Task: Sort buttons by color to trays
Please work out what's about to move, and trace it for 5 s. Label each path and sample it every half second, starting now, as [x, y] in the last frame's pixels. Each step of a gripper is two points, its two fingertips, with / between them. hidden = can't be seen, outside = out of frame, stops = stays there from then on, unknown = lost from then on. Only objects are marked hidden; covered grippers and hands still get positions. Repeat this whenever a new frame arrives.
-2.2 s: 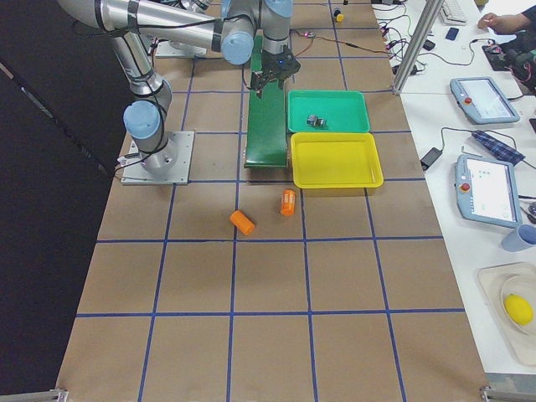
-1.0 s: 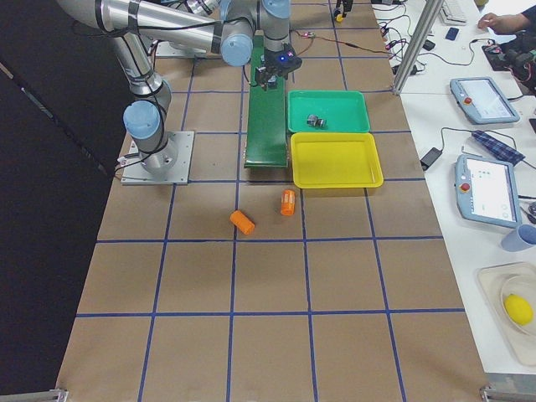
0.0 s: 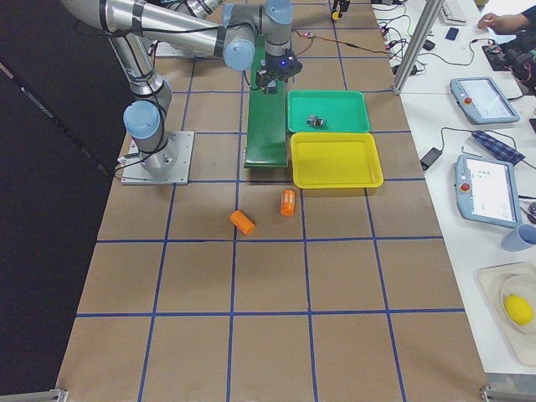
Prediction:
green push button: [272, 86] [272, 89] [272, 92] [272, 95] [272, 97] [271, 100] [271, 103] [271, 106] [284, 100] [298, 93] [301, 96]
robot's left gripper: [334, 13]/[339, 20] [335, 13]/[338, 19] [335, 14]/[338, 18] [335, 11]/[338, 16] [335, 9]/[336, 11] [336, 5]/[337, 11] [334, 4]/[333, 13] [334, 11]/[334, 18] [333, 14]/[333, 22] [333, 15]/[333, 21] [326, 3]/[328, 9]
robot's right gripper: [285, 83]/[265, 93] [281, 87]/[261, 95] [278, 90]/[259, 98] [277, 94]/[258, 102] [279, 94]/[261, 102] [279, 96]/[261, 104] [278, 99]/[261, 107] [278, 103]/[260, 110] [277, 103]/[269, 107] [298, 92]/[289, 97] [321, 90]/[306, 100]

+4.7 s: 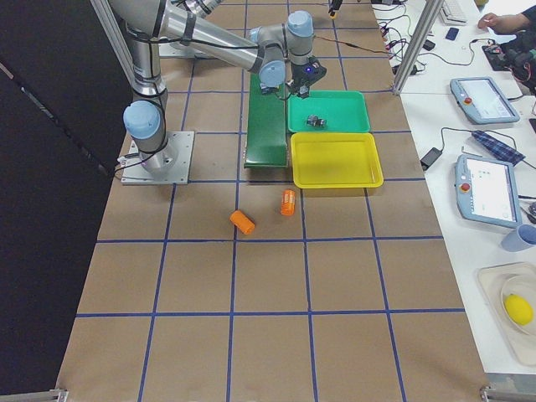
yellow push button: hidden [269, 90] [269, 92] [269, 94] [269, 97] [269, 100] [269, 103] [269, 106] [269, 108] [279, 113] [300, 122]
robot's left gripper: [331, 12]/[332, 18] [323, 1]/[326, 7] outside/[304, 5] [284, 13]/[285, 20] [278, 33]/[279, 41] [274, 34]/[275, 44] [281, 18]/[282, 28] outside/[291, 0] outside outside outside
robot's right gripper: [307, 92]/[299, 97] [323, 88]/[307, 100] [307, 79]/[296, 93] [290, 72]/[288, 88] [287, 75]/[285, 91] [279, 85]/[277, 100] [273, 94]/[271, 109] [269, 95]/[267, 111] [266, 98]/[264, 113] [267, 105]/[266, 113] [286, 102]/[286, 109]

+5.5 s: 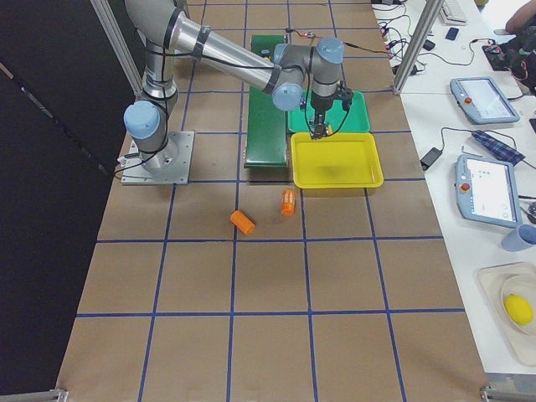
yellow push button: [321, 131] [322, 160] stops
yellow push button: [265, 55] [265, 58] [265, 62] [265, 65] [265, 68] hidden hidden hidden [265, 79] [265, 82] [265, 85]
robot's right gripper: [317, 130]/[316, 138] [316, 131]/[316, 147] [291, 104]/[288, 120] [280, 100]/[278, 116] [280, 96]/[278, 113] [280, 95]/[277, 112] [280, 92]/[265, 105] [283, 92]/[263, 101] [285, 88]/[264, 95] [285, 85]/[264, 91] [289, 83]/[266, 89]

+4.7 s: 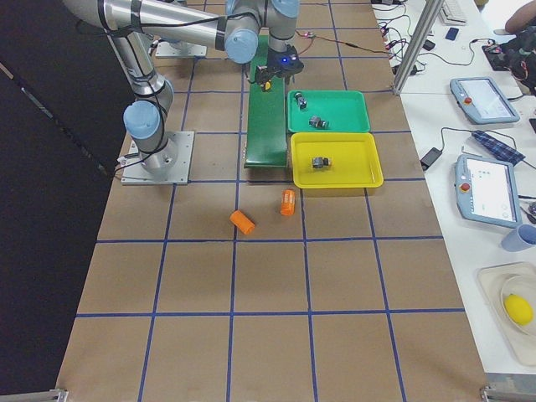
yellow push button: [265, 83] [265, 86] [265, 88] [265, 91] [265, 94] [265, 97] [265, 100] [266, 102] [268, 105] [270, 107] [283, 114]
robot's right gripper: [286, 85]/[264, 90] [289, 83]/[267, 90] [285, 83]/[264, 89] [279, 86]/[258, 91] [272, 93]/[251, 96] [270, 94]/[249, 97] [271, 95]/[251, 98] [275, 98]/[255, 101] [275, 104]/[256, 106] [272, 108]/[263, 109] [279, 106]/[271, 108]

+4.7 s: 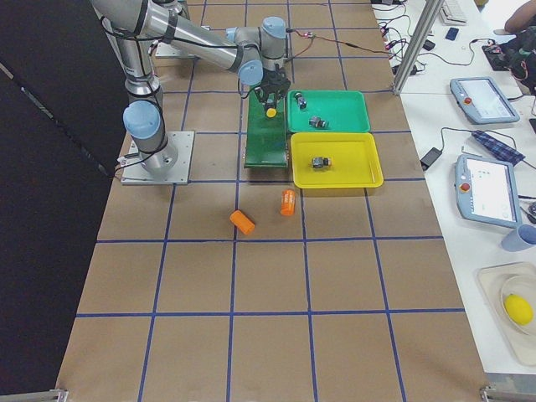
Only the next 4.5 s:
yellow push button: [271, 108] [290, 117] [310, 126] [321, 141] [322, 152] stops
robot's right gripper: [274, 109]/[266, 110] [286, 104]/[278, 106] [311, 122]/[305, 126] [332, 127]/[322, 136] [318, 106]/[303, 118] [286, 84]/[274, 97] [281, 80]/[271, 93] [277, 72]/[273, 88] [266, 65]/[264, 83] [265, 67]/[264, 83]

